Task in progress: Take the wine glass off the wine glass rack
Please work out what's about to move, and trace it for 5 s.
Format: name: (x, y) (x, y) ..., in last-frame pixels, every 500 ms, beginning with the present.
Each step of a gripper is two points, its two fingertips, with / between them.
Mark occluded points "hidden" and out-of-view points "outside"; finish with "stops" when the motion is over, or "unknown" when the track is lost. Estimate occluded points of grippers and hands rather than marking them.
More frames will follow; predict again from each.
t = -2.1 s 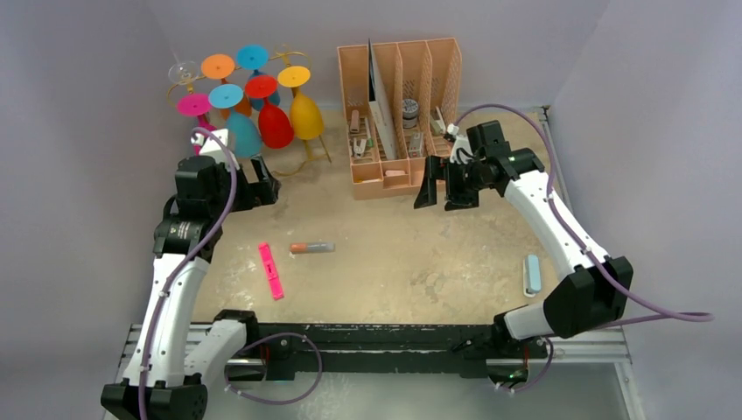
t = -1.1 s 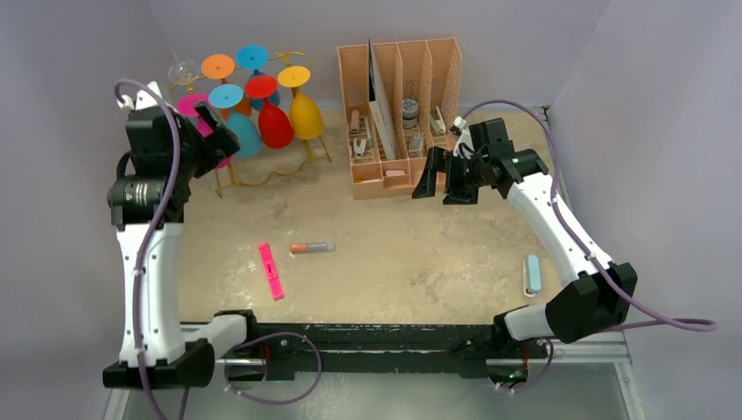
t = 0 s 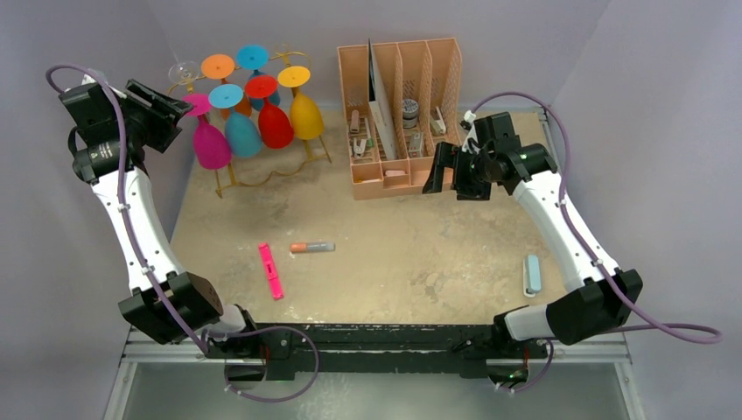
magenta wine glass: (208, 136) (208, 136) (208, 136) (205, 132) (203, 130) (201, 130) (206, 134) (208, 138) (204, 144) (214, 162) (254, 185)
robot's left gripper: (179, 125)/(189, 105) (185, 116)/(189, 102) (189, 117)/(191, 110) (190, 115)/(191, 109) (189, 112)/(189, 110) (191, 113)/(191, 111) (191, 115)/(191, 114) (193, 119)/(193, 118) (194, 123)/(193, 122) (195, 146)/(195, 145) (251, 192)/(252, 192)
robot's right gripper: (425, 190)/(457, 196) (427, 189)/(459, 194) (430, 189)/(462, 195) (431, 189)/(464, 195) (431, 190)/(464, 195) (431, 190)/(465, 195) (432, 190)/(465, 195) (434, 190)/(467, 195) (434, 189)/(467, 194) (427, 195)/(458, 199) (417, 206)/(442, 210)

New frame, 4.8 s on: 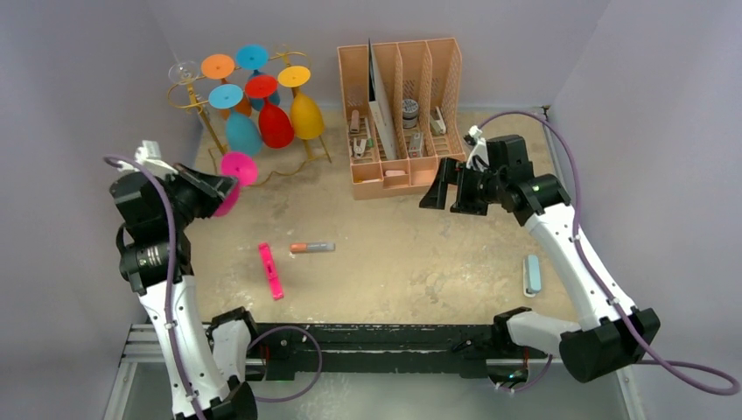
magenta wine glass: (232, 181) (296, 194) (349, 214) (366, 225) (371, 232) (370, 224) (369, 221) (365, 219) (358, 218) (345, 210) (344, 213)
robot's left gripper: (232, 178)/(233, 177) (293, 198)/(294, 198) (338, 219)/(338, 219) (358, 229)/(358, 230) (357, 234)/(362, 237) (365, 244)/(367, 249) (369, 241)/(371, 243) (370, 243)/(370, 244) (361, 251)/(361, 252) (346, 251)/(346, 253) (336, 260)/(336, 262)
robot's right gripper: (422, 203)/(450, 208) (409, 213)/(426, 219) (384, 220)/(393, 222) (377, 226)/(379, 226) (379, 232)/(379, 232) (377, 228)/(377, 228) (377, 227)/(377, 227) (376, 229)/(377, 227) (387, 217)/(401, 204) (407, 210)/(432, 202) (382, 201)/(404, 190)

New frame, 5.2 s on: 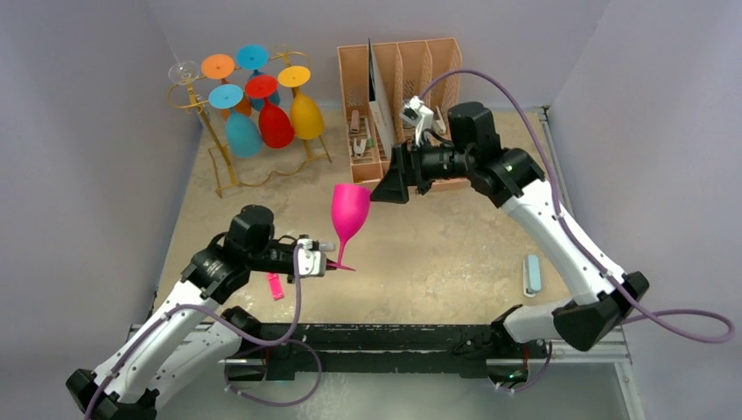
magenta wine glass: (349, 219) (354, 226) (358, 232) (360, 237) (361, 238) (364, 241) (387, 232) (415, 217) (422, 202) (407, 197) (405, 196)
robot's left gripper: (337, 265)/(336, 267) (339, 269)/(339, 271) (341, 272)/(341, 274) (340, 275)/(339, 277) (339, 275)/(338, 277) (339, 262)/(336, 285) (333, 237)/(334, 274) (306, 200)/(329, 229) (255, 188)/(293, 200) (241, 190)/(282, 198) (240, 190)/(282, 199)
robot's right gripper: (371, 195)/(388, 183) (363, 197)/(376, 195) (358, 205)/(363, 204) (356, 215)/(358, 214) (355, 219)/(355, 219) (359, 222)/(359, 222) (377, 217)/(377, 217) (413, 208)/(413, 208) (404, 193)/(404, 193) (393, 190)/(393, 190) (389, 193)/(396, 189)

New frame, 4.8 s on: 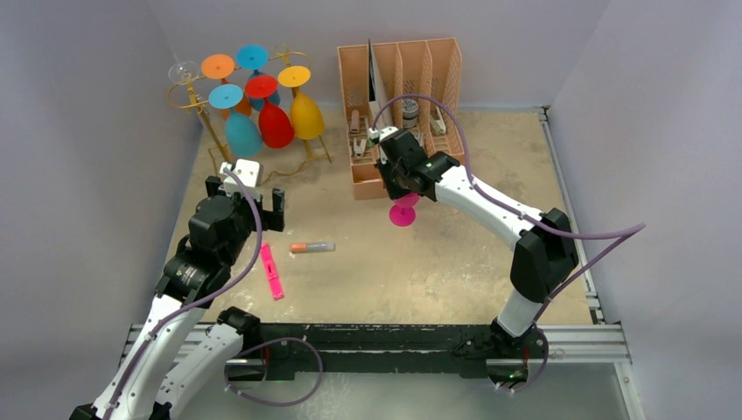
robot's left gripper: (240, 190)/(282, 199) (240, 191)/(282, 198) (251, 211)/(290, 207) (255, 154)/(291, 144) (234, 148)/(256, 127) (219, 140)/(229, 118) (211, 123)/(215, 104) (210, 114)/(212, 100) (212, 110)/(212, 101) (212, 103)/(212, 101) (215, 109)/(214, 108)
robot's right gripper: (390, 190)/(392, 190) (379, 181)/(402, 169) (413, 205)/(447, 205) (434, 210)/(467, 221) (426, 197)/(464, 202) (425, 201)/(462, 198) stops

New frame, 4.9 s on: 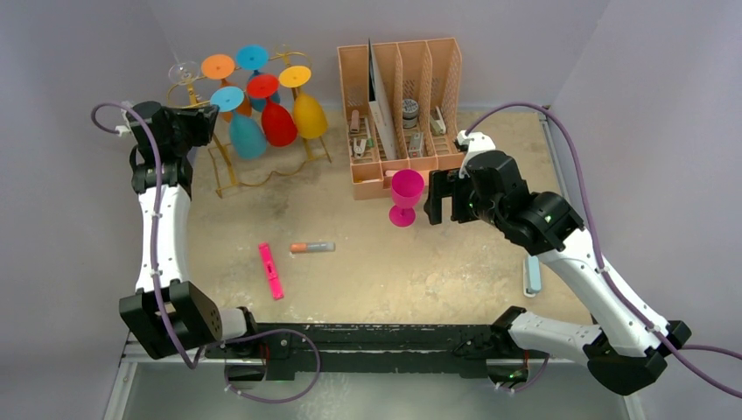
light blue wine glass: (241, 126) (240, 129) (239, 128) (241, 129) (242, 130) (243, 131) (240, 131) (233, 134) (249, 141) (310, 179) (351, 202)
robot's left gripper: (214, 109)/(214, 107) (216, 110)/(215, 105) (219, 112)/(216, 102) (217, 105)/(216, 103) (217, 107)/(216, 105) (221, 106)/(220, 105) (221, 105)/(221, 103) (220, 106)/(220, 104) (236, 120)/(236, 119) (321, 179)/(321, 179) (354, 200)/(355, 200)
robot's right gripper: (426, 205)/(464, 198) (425, 204)/(462, 197) (426, 203)/(463, 196) (426, 202)/(463, 195) (426, 202)/(463, 195) (425, 203)/(463, 195) (423, 204)/(460, 196) (424, 207)/(460, 197) (417, 210)/(450, 195) (394, 219)/(421, 203) (378, 203)/(394, 200)

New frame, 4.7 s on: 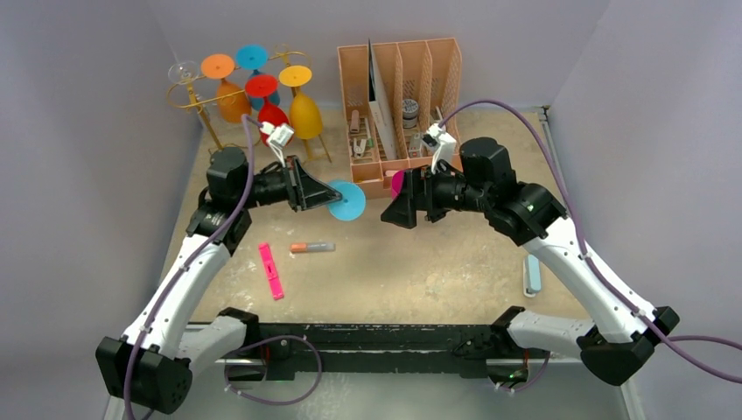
light blue wine glass: (344, 201) (357, 204) (368, 208) (370, 211) (372, 209) (370, 201) (353, 201) (340, 204) (348, 216) (357, 225) (362, 229)
robot's left gripper: (340, 193)/(341, 193) (360, 201)/(361, 202) (364, 202)/(364, 203) (362, 205)/(365, 212) (376, 218)/(379, 223) (376, 218)/(376, 218) (355, 237)/(355, 238) (340, 251)/(341, 253) (341, 266)/(341, 268) (342, 273)/(342, 275) (343, 276)/(343, 278)
robot's right gripper: (383, 214)/(407, 204) (378, 201)/(387, 202) (377, 205)/(377, 205) (377, 204)/(377, 204) (380, 203)/(380, 203) (383, 202)/(383, 202) (402, 191)/(427, 181) (402, 181)/(426, 186) (383, 173)/(395, 179) (370, 173)/(376, 181) (363, 199)/(366, 202)

